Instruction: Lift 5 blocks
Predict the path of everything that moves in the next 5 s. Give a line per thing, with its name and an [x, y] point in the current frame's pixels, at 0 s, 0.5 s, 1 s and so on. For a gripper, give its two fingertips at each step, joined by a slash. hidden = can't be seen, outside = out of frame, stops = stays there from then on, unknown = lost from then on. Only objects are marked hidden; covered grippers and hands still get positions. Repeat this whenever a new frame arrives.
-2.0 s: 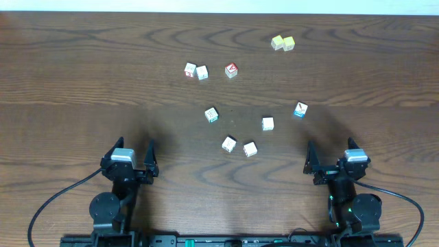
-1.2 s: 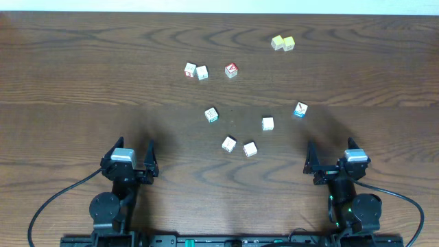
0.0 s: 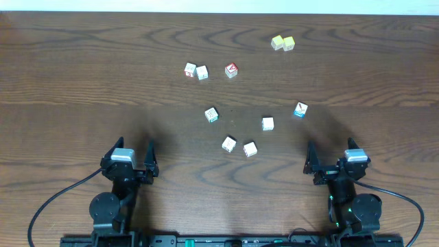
robot's left gripper: [124, 140]/[151, 141] [124, 140]/[151, 141] [159, 139]/[178, 158] [154, 132]/[175, 153] [170, 114]/[187, 118] [178, 127]/[204, 129] [175, 126]/[201, 128] [194, 106]/[215, 117] [200, 107]/[215, 123] [208, 110]/[221, 129] [211, 112]/[220, 125]

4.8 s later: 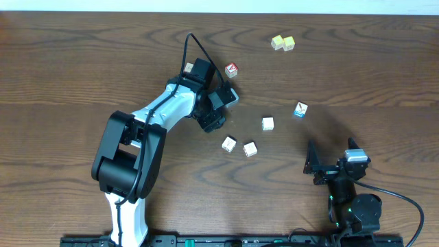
robot's left gripper: [210, 111]/[220, 126] [211, 114]/[218, 124] [208, 115]/[214, 120] [187, 132]/[195, 134] [182, 142]/[191, 143] [175, 153]/[189, 153] [165, 151]/[181, 149] [145, 125]/[163, 120] [157, 148]/[183, 140] [166, 152]/[186, 145] [168, 148]/[178, 144]

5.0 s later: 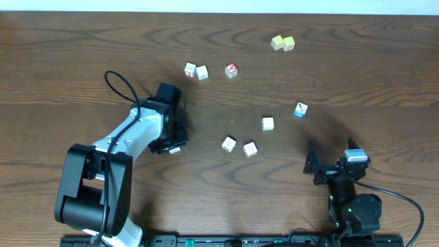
white block with green markings: [174, 146] [178, 144] [183, 143] [188, 143] stops
robot's left gripper: [168, 148]/[178, 144] [173, 147]/[181, 144] [180, 144]/[188, 142] [188, 145]/[197, 144] [183, 144]/[197, 144] [178, 136]/[200, 135] [105, 139]/[136, 125] [86, 159]/[116, 139] stops
robot's right gripper: [310, 141]/[347, 139] [310, 141]/[347, 139] [310, 141]/[347, 139] [310, 141]/[347, 139] [310, 141]/[347, 139] [310, 141]/[347, 139] [311, 141]/[348, 139] [305, 144]/[336, 129] [310, 150]/[344, 127] [296, 105]/[330, 103] [267, 98]/[293, 99]

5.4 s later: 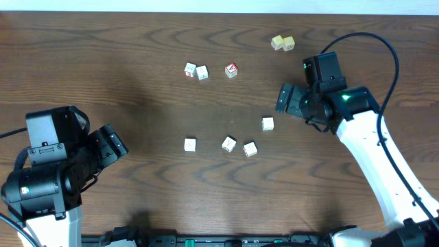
white block with blue side: hidden hidden [300, 110] [300, 110] [300, 110] hidden hidden [298, 130] [294, 140] [292, 146] [292, 146]
robot's right gripper: [281, 99]/[314, 109] [288, 101]/[312, 112] [300, 105]/[318, 116] [293, 102]/[310, 113] [295, 104]/[310, 112] [297, 108]/[308, 113] [299, 120]/[307, 122] [292, 134]/[300, 135] [287, 148]/[295, 149] [287, 148]/[303, 149] [288, 143]/[305, 144]

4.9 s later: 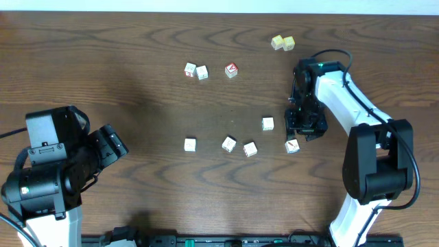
robot's right gripper: [289, 140]/[305, 140] [286, 149]/[301, 148] [289, 149]/[298, 148] [289, 146]/[297, 146] [288, 143]/[296, 143] [286, 142]/[302, 143] [265, 122]/[283, 123] [214, 128]/[237, 130] [214, 134]/[236, 142] [218, 138]/[237, 146] [221, 142]/[235, 149]

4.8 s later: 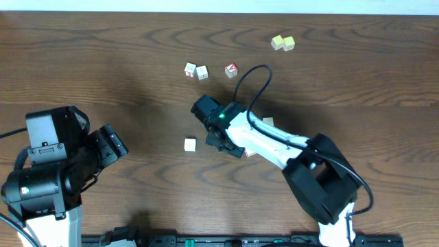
white picture block: [250, 149] [250, 149] [250, 149] [256, 150] [260, 150] stops
robot's right gripper: [219, 141]/[236, 149] [221, 141]/[231, 145] [217, 145]/[227, 147] [239, 145]/[248, 146] [242, 140]/[252, 141] [236, 144]/[246, 144] [243, 141]/[252, 141] [241, 140]/[256, 140] [252, 146]/[276, 142] [255, 153]/[273, 147] [259, 157]/[274, 151]

